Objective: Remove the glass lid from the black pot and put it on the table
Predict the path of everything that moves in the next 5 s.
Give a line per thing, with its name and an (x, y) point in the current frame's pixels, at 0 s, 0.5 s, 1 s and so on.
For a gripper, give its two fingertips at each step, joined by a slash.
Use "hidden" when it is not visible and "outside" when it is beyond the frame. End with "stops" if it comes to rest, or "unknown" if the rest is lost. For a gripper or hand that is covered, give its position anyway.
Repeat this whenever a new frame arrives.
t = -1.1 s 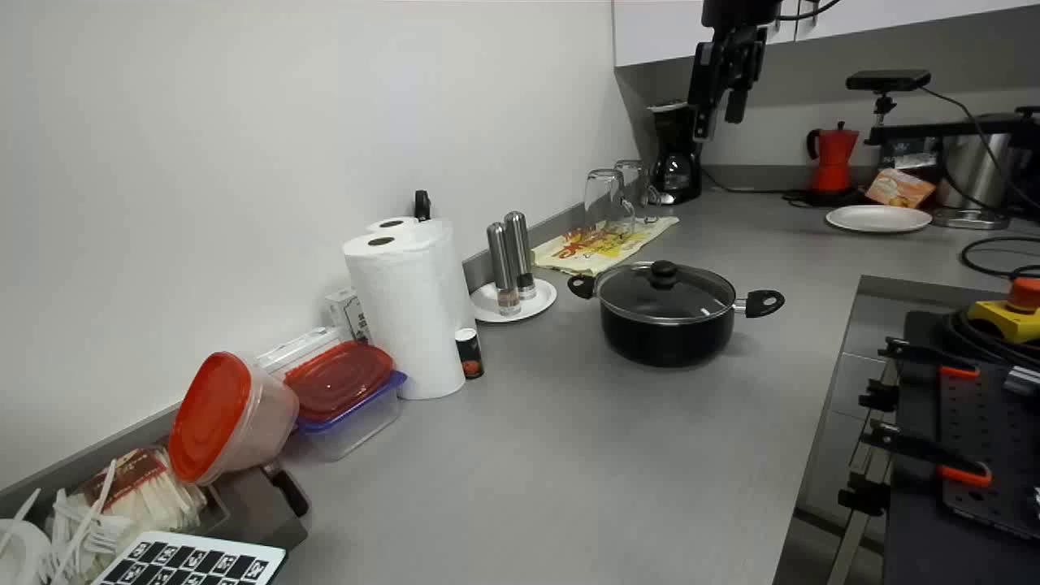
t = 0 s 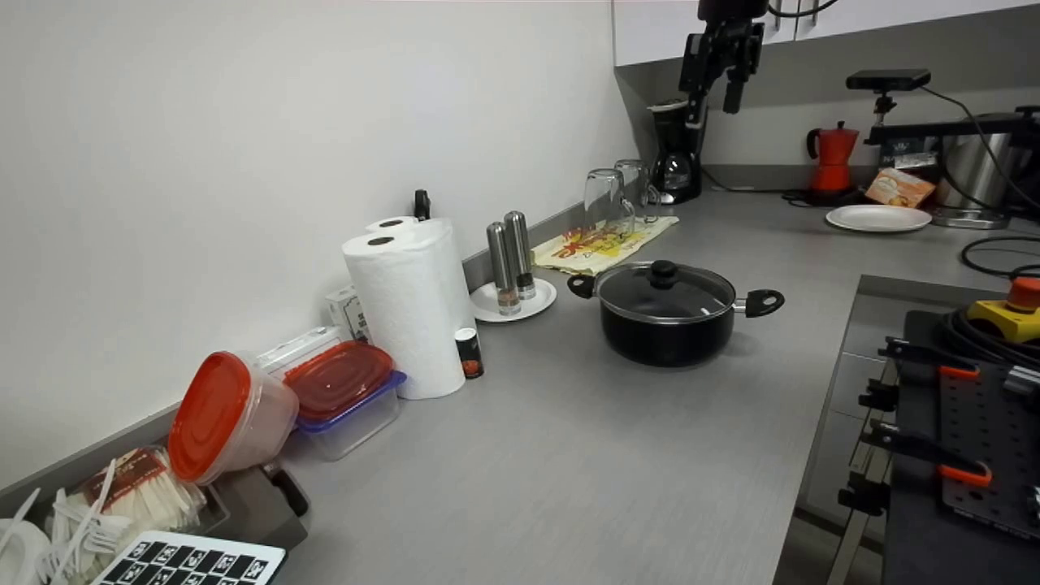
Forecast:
gripper: (728, 113)/(694, 128) (700, 140)/(663, 150) (684, 194)/(646, 204) (683, 219)/(644, 229) (686, 233)/(647, 243) (689, 241)/(650, 252) (685, 246)/(646, 258) (684, 253)/(646, 265) (684, 260)/(647, 272) (677, 269)/(658, 275) (675, 262)/(655, 269)

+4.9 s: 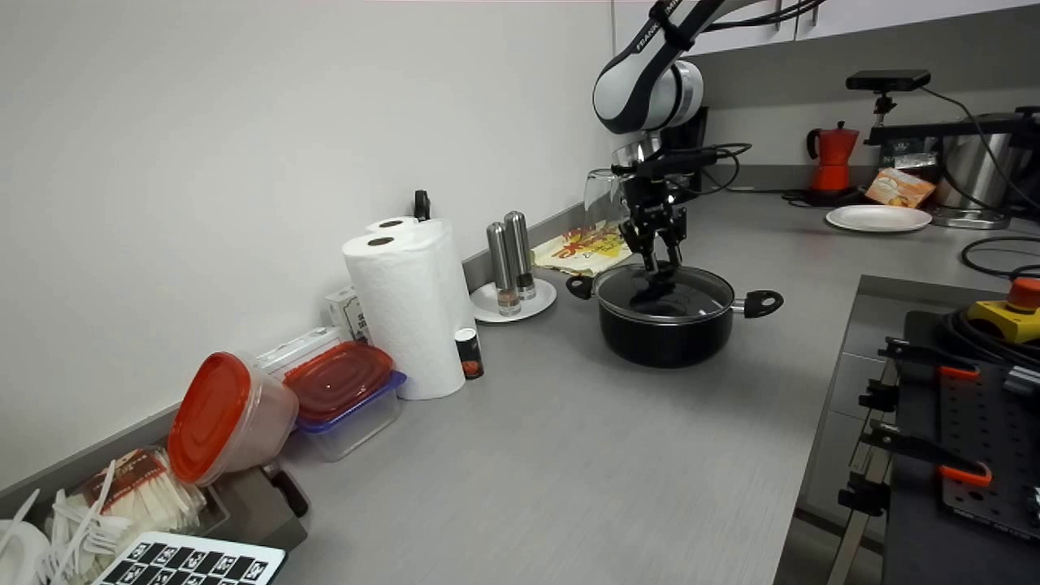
glass lid with black knob: (665, 292) (646, 243) (621, 198) (572, 208) (540, 250) (532, 314) (536, 369) (538, 415) (532, 440) (526, 465) (523, 470)
gripper: (677, 268)/(657, 274) (663, 217)/(644, 222) (639, 166)/(620, 173) (587, 159)/(573, 171) (541, 205)/(529, 222) (538, 276)/(532, 295) (545, 326)/(543, 347) (530, 374)/(524, 399) (527, 399)/(515, 425) (535, 427)/(521, 452) (535, 420)/(513, 455)

